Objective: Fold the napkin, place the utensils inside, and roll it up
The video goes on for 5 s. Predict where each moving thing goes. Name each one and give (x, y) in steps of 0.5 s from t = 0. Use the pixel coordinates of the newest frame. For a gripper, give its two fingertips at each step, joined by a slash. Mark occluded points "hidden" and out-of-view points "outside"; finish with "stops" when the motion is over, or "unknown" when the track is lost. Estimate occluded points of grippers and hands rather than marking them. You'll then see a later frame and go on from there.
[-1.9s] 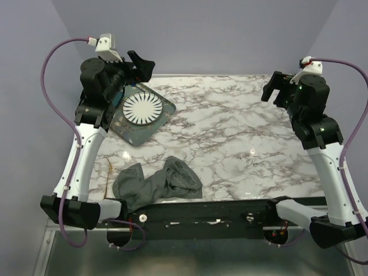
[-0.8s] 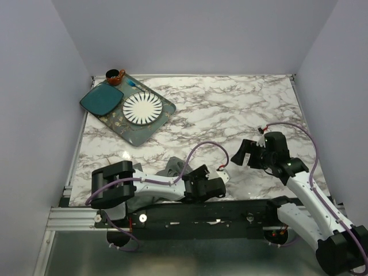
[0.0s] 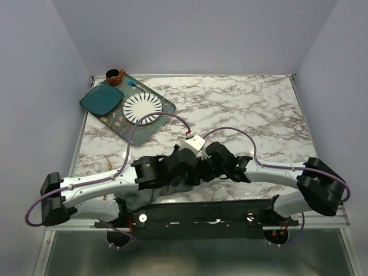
dark gray napkin: (158, 185) (182, 147) (210, 95) (223, 114) (221, 150) (218, 152) (218, 152) (222, 149) (227, 145) stops
robot's left gripper: (187, 160)/(187, 160) (165, 136)/(165, 136) (162, 46)/(162, 46) (161, 64)/(161, 64) (197, 82)/(197, 82) (179, 81)/(194, 85) (193, 131)/(199, 132) (200, 121)/(207, 121) (206, 111)/(214, 110) (205, 109)/(214, 109) (204, 118)/(211, 116)
robot's right gripper: (187, 181)/(198, 176) (209, 149)/(209, 149) (286, 68)/(286, 68) (299, 95)/(299, 95) (273, 114)/(273, 114) (262, 118)/(282, 119) (258, 136)/(266, 140) (261, 129)/(269, 134) (264, 112)/(274, 116) (267, 128)/(272, 132) (266, 127)/(270, 129)

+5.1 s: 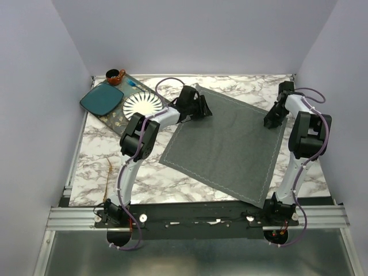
robot's left gripper: (204, 116)/(211, 114) (202, 109)/(208, 106) (203, 111)/(212, 108) (189, 133)/(193, 133) (178, 147)/(181, 146) (184, 138)/(188, 137) (183, 137)/(188, 136) (177, 130)/(185, 129) (132, 110)/(145, 107) (128, 108)/(141, 105) (129, 111)/(142, 108)
robot's right gripper: (266, 126)/(269, 128) (266, 113)/(270, 115) (269, 118)/(279, 122) (257, 150)/(260, 151) (260, 156)/(263, 157) (264, 150)/(270, 153) (262, 142)/(269, 145) (251, 132)/(267, 136) (173, 148)/(181, 145) (152, 158)/(160, 154) (155, 163)/(162, 159)

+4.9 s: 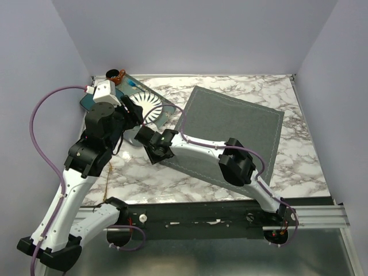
dark gray napkin: (224, 142) (224, 142) (225, 142) (227, 142) (233, 140) (241, 136) (247, 133) (249, 132) stops
robot's left gripper: (129, 111)/(142, 108) (130, 111)/(143, 108) (130, 112)/(144, 109) (132, 112)/(145, 109) (143, 115)/(157, 114) (164, 120)/(177, 120) (171, 125)/(183, 124) (173, 125)/(186, 125) stops
robot's right gripper: (154, 162)/(161, 158) (157, 165)/(165, 161) (160, 163)/(163, 161) (164, 161)/(164, 161) (215, 137)/(215, 137) (247, 130)/(247, 130) (268, 125)/(268, 125) (277, 118)/(277, 118) (278, 118)/(278, 118) stops

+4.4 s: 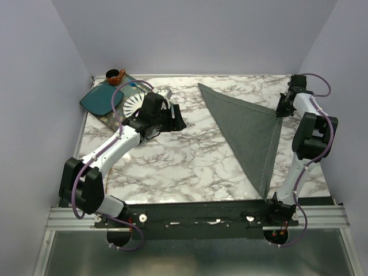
robot's left gripper: (174, 126)/(186, 126) (174, 126)/(186, 126) (174, 127)/(186, 126) (174, 127)/(187, 126) (177, 127)/(189, 126) (204, 115)/(212, 113) (217, 108)/(221, 106) (217, 105)/(221, 103) (218, 101)/(222, 100) stops
robot's right gripper: (279, 117)/(279, 117) (279, 115)/(279, 115) (279, 116)/(279, 116) (279, 116)/(279, 116) (280, 112)/(291, 115) (277, 115)/(286, 119) (281, 112)/(287, 114) (283, 112)/(285, 113) (281, 112)/(286, 113) (281, 116)/(283, 116) (282, 116)/(282, 116)

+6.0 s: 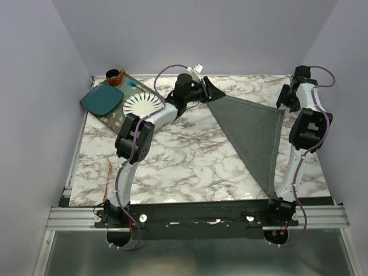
robot's left gripper: (221, 96)/(224, 94) (216, 95)/(216, 95) (208, 92)/(208, 92) (202, 90)/(202, 90) (203, 89)/(204, 88) (239, 118)/(239, 118) (234, 118)/(234, 118) (234, 122)/(234, 122) (239, 126)/(239, 126) (261, 182)/(261, 182) (267, 191)/(267, 191)
robot's right gripper: (279, 108)/(290, 112) (248, 114)/(255, 119) (226, 130)/(229, 132) (232, 149)/(235, 151) (248, 152)/(251, 155) (258, 174)/(258, 174) (262, 176)/(262, 176) (266, 180)/(266, 180) (271, 174)/(271, 174) (273, 149)/(275, 150) (267, 150)/(267, 150)

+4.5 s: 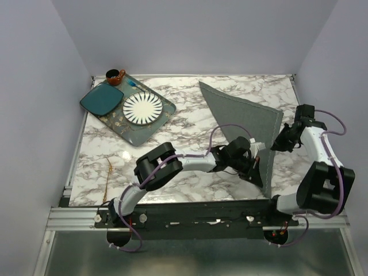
thin gold utensil: (108, 179) (108, 179) (108, 179) (108, 179) (108, 179) (108, 179) (108, 179) (108, 179) (108, 179) (111, 179) (127, 165)
robot's left gripper: (262, 185)/(262, 185) (267, 191)/(267, 191) (265, 193)/(265, 193) (265, 195)/(265, 195) (267, 194)/(267, 194) (261, 176)/(265, 178) (193, 139)/(202, 139) (112, 164)/(126, 152) (102, 164)/(112, 157) (110, 163)/(110, 163) (118, 144)/(118, 144)
robot's right gripper: (272, 149)/(273, 149) (267, 151)/(267, 151) (265, 153)/(265, 153) (265, 153)/(265, 153) (265, 154)/(265, 154) (270, 144)/(270, 144) (252, 136)/(254, 137) (226, 140)/(230, 140) (222, 141)/(226, 141) (222, 140)/(226, 141) (222, 137)/(231, 137)

